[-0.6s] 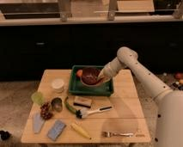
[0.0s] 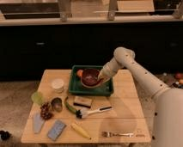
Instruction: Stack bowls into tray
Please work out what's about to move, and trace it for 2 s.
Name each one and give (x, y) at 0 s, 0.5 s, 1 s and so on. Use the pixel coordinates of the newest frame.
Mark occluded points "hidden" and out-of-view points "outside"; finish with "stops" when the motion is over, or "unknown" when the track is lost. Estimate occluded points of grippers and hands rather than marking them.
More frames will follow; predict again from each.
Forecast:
dark red bowl: (92, 78) (93, 78) (93, 79) (93, 81) (93, 82)

